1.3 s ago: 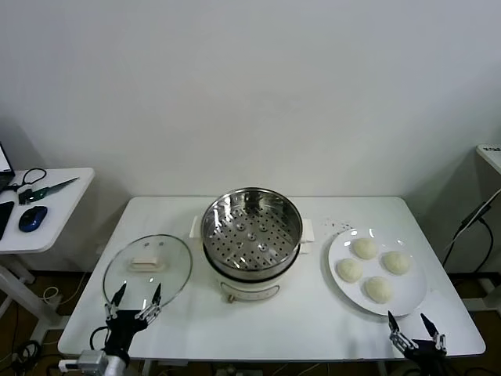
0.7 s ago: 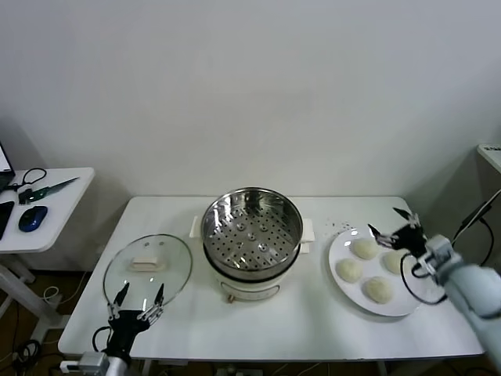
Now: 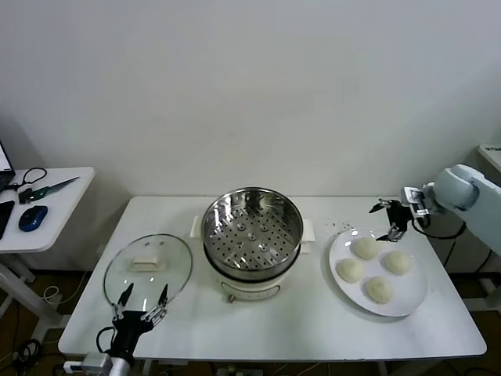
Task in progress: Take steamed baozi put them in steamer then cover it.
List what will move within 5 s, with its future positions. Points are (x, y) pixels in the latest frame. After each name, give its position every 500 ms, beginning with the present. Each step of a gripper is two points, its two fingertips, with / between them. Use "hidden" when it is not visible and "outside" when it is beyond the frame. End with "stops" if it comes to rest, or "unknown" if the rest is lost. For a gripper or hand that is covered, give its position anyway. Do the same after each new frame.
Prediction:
white baozi: (365, 248) (364, 247) (363, 246) (355, 243) (319, 230) (283, 217) (254, 210) (252, 214) stops
left gripper: (133, 283)/(168, 283) (133, 285)/(167, 286) (132, 287)/(166, 288) (131, 289)/(165, 291) (130, 290)/(164, 291) (129, 291)/(163, 292) (128, 291)/(162, 292) (127, 292)/(162, 293) (128, 292)/(163, 292) (128, 288)/(162, 288) (131, 288)/(166, 287)
right gripper: (376, 240)/(369, 212) (372, 245)/(366, 221) (368, 250)/(363, 229) (359, 251)/(353, 234) (326, 235)/(314, 223) (293, 219)/(274, 212) (266, 209)/(242, 205) (265, 213)/(241, 209) (273, 207)/(242, 199) (329, 217)/(308, 196) (359, 255)/(348, 228)

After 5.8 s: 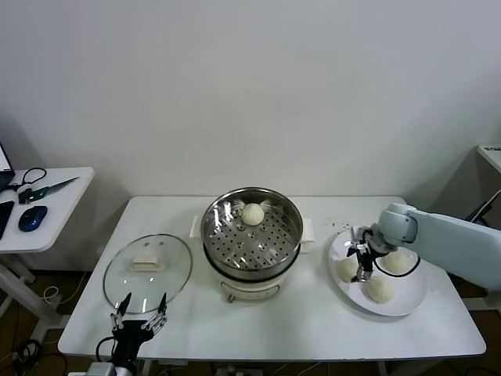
white baozi: (349, 269) (348, 263) (320, 201) (250, 208) (230, 227) (225, 233) stops
right gripper: (351, 281)/(347, 256) (349, 274)/(347, 253) (323, 212)/(319, 190) (254, 219)/(250, 197) (233, 237)/(229, 216) (230, 244)/(225, 222) (297, 259)/(290, 233) (365, 273)/(356, 244) (382, 293)/(374, 264) (382, 298)/(374, 271) (378, 295)/(372, 271)

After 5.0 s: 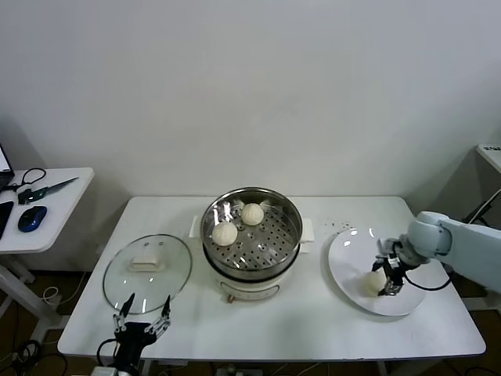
white baozi: (376, 283) (341, 213) (272, 219) (259, 241) (248, 258) stops
white baozi: hidden (397, 262) (397, 262) (397, 262) (397, 262) (397, 262) (397, 262) (397, 262) (397, 262) (397, 262) (392, 250)
left gripper: (134, 293)/(170, 295) (136, 290)/(171, 291) (131, 289)/(167, 291) (127, 289)/(163, 290) (125, 288)/(161, 289) (127, 285)/(164, 287) (130, 287)/(166, 288) (130, 292)/(166, 293) stops
right gripper: (378, 295)/(372, 271) (348, 224)/(333, 202) (287, 226)/(258, 214) (272, 245)/(244, 234) (271, 252)/(243, 240) (331, 223)/(300, 204) (398, 247)/(381, 220) (407, 268)/(395, 241) (403, 272)/(393, 246) (400, 272)/(392, 248) (394, 259)/(389, 240)

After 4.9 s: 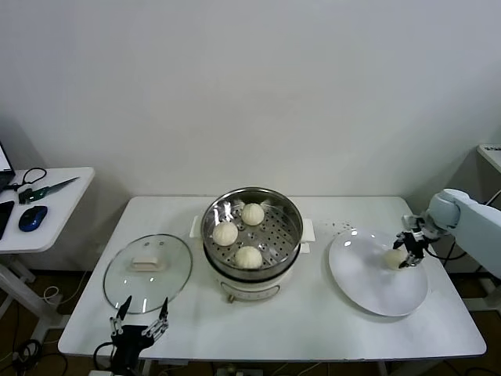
white baozi: (396, 258) (373, 216) (323, 219) (283, 222) (279, 227) (275, 233) stops
left gripper: (131, 295)/(167, 297) (133, 290)/(169, 292) (132, 289)/(168, 291) (131, 287)/(167, 290) (130, 287)/(166, 289) (129, 287)/(165, 289) (121, 274)/(158, 274) (117, 261)/(154, 262) (110, 257)/(148, 260) (101, 259)/(132, 269) (119, 261)/(134, 276)
right gripper: (398, 267)/(393, 248) (376, 226)/(371, 207) (327, 229)/(322, 209) (287, 232)/(282, 210) (283, 234)/(278, 210) (280, 237)/(274, 210) (292, 188)/(298, 161) (307, 183)/(325, 159) (352, 225)/(379, 214) (360, 270)/(390, 267) (356, 296)/(387, 296)

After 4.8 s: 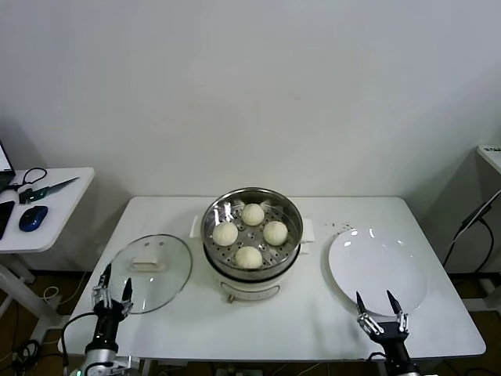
glass lid with white handle: (148, 273) (148, 273) (148, 273) (149, 271) (147, 268) (145, 264) (142, 239) (158, 217) (215, 219) (261, 222) (258, 224)
left gripper: (110, 262)/(130, 277) (131, 258)/(139, 274) (138, 247)/(144, 262) (139, 243)/(144, 260) (140, 246)/(143, 257) (139, 246)/(141, 253) (131, 219)/(133, 226) (147, 193)/(149, 200) (207, 194)/(209, 201) (252, 197)/(253, 204) (250, 198)/(251, 206)
right gripper: (357, 291)/(387, 290) (355, 304)/(386, 305) (355, 307)/(387, 308) (355, 306)/(387, 308) (354, 306)/(386, 307) (353, 305)/(385, 306) (355, 305)/(388, 306) (355, 302)/(388, 303) (355, 295)/(388, 297) stops

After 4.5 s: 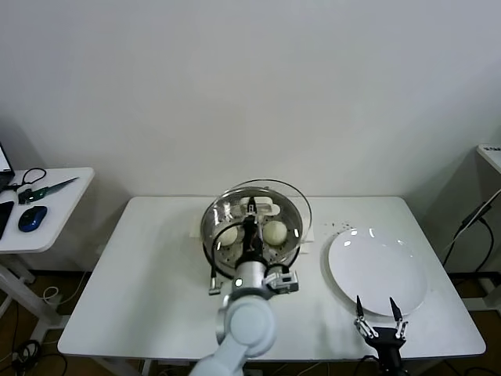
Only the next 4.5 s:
glass lid with white handle: (261, 222) (258, 224) (254, 225) (251, 226) stops
left gripper: (252, 197)/(253, 204) (250, 198)/(251, 206) (248, 200)/(249, 207) (247, 202)/(247, 209) (248, 203)/(249, 210) (249, 205)/(250, 212) (249, 204)/(250, 212) (218, 203)/(229, 220) (186, 201)/(208, 227) (134, 245)/(167, 252)

